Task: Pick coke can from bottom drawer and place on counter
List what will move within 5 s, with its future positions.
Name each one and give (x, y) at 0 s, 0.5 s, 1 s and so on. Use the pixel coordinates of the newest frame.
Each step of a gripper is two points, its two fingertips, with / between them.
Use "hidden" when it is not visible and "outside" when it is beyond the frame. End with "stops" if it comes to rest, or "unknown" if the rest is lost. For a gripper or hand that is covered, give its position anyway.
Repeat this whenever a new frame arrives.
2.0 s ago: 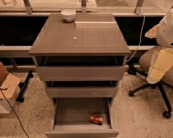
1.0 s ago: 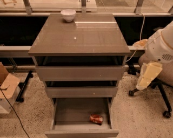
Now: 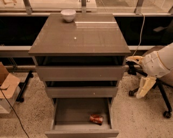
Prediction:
robot gripper: (126, 59)/(138, 97) (124, 61)/(136, 98) (121, 65)/(132, 99) (118, 72)/(129, 103) (115, 81)/(124, 110) (111, 85)/(120, 113) (107, 90)/(115, 116) (105, 96)/(110, 122) (104, 100)/(107, 124) (104, 100)/(106, 124) (102, 101)/(103, 124)

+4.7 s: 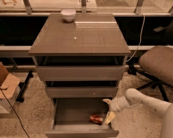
robot gripper: (103, 100)/(105, 123) (101, 101)/(102, 124) (100, 102)/(99, 123) (99, 104)/(98, 124) (99, 106)/(98, 125) (99, 108)/(97, 125) (99, 109)/(97, 126) (98, 112)/(96, 125) (96, 115)/(94, 122) (96, 115)/(95, 122) (98, 113)/(97, 120)

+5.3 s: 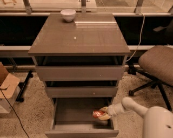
red coke can: (99, 115) (100, 112) (101, 108) (106, 100) (108, 90) (107, 83) (105, 77) (106, 66) (106, 53) (105, 42) (102, 36)
robot gripper: (99, 110)/(99, 118) (99, 107)/(100, 116) (99, 102)/(102, 113) (103, 93)/(107, 106) (104, 84)/(110, 97) (103, 76)/(108, 91) (100, 70)/(106, 85) (102, 58)/(106, 74) (102, 46)/(106, 61) (102, 35)/(105, 50) (100, 30)/(103, 43)

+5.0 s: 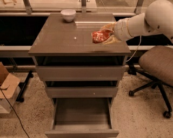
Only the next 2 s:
red coke can: (102, 36) (100, 35) (97, 34) (94, 36) (92, 39)
robot gripper: (100, 30)/(103, 43) (98, 28)/(100, 41) (95, 27)/(98, 40) (92, 28)/(95, 42) (91, 27)/(95, 45)

